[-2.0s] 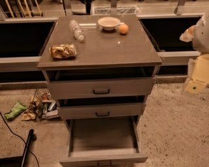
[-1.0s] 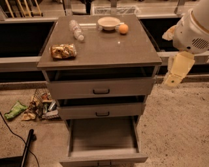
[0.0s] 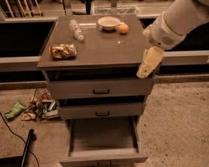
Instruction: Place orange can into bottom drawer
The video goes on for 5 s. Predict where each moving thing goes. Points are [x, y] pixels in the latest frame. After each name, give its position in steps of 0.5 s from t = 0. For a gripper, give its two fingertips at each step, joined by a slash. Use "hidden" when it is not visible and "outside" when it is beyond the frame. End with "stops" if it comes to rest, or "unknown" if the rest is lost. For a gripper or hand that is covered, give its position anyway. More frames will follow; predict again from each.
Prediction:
robot gripper: [140, 76]/[140, 69] [122, 65]/[123, 58] [105, 57]/[106, 50] [101, 57]/[103, 50] [88, 57]/[89, 49] [77, 58]/[77, 48] [68, 60]/[68, 49] [63, 61]/[64, 49] [61, 62]/[63, 49] [62, 62]/[63, 49] [63, 60]/[63, 48]

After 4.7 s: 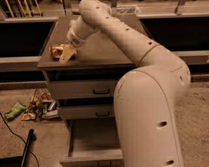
orange can: [63, 51] [62, 51] [62, 47] [71, 47] [75, 49] [78, 53] [83, 71] [88, 92] [89, 101] [90, 107] [92, 120]
robot gripper: [62, 62]/[63, 49] [63, 59]/[63, 47] [64, 54]/[64, 42] [73, 55]/[74, 41] [77, 57]/[78, 43] [80, 62]/[81, 47] [86, 80]/[87, 65] [90, 100]/[91, 86] [91, 109]/[92, 94] [92, 116]/[93, 102] [94, 128]/[96, 115]

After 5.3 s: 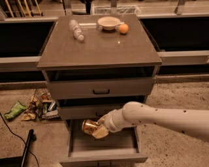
orange can: [93, 128] [94, 135] [97, 135] [103, 135] [106, 136] [106, 136] [108, 137] [111, 138] stops
robot gripper: [95, 136]/[97, 123] [96, 143]/[98, 130] [99, 143]/[101, 131] [104, 143]/[106, 131] [106, 143]/[109, 132] [107, 143]/[109, 132] [109, 144]/[111, 133] [112, 145]/[114, 134] stops

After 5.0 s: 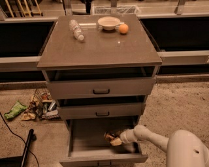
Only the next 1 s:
robot gripper: [112, 144]/[115, 133] [112, 144]/[116, 132] [111, 146]/[120, 129]

